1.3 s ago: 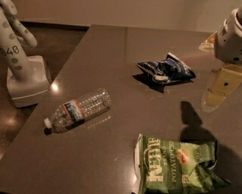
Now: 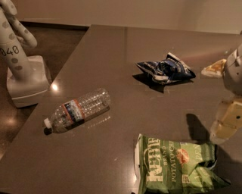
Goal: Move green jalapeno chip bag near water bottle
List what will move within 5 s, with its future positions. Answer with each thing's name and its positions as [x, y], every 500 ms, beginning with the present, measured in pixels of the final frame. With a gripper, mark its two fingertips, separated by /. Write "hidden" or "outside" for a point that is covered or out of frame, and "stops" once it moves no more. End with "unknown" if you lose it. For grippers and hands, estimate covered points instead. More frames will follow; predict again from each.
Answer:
green jalapeno chip bag: [178, 167] [178, 167] [178, 167] [178, 167] [176, 164] [172, 159] [161, 145] [148, 137] [138, 130] [131, 126] [128, 125]
robot gripper: [202, 72]/[215, 142] [201, 87]/[221, 163] [193, 104]/[223, 187] [185, 117]/[221, 192] [181, 131]/[209, 189] [179, 141]/[194, 177] [174, 134]/[181, 152] [162, 125]/[168, 142] [151, 119]/[156, 136] [143, 116]/[147, 132] [140, 116]/[143, 131]

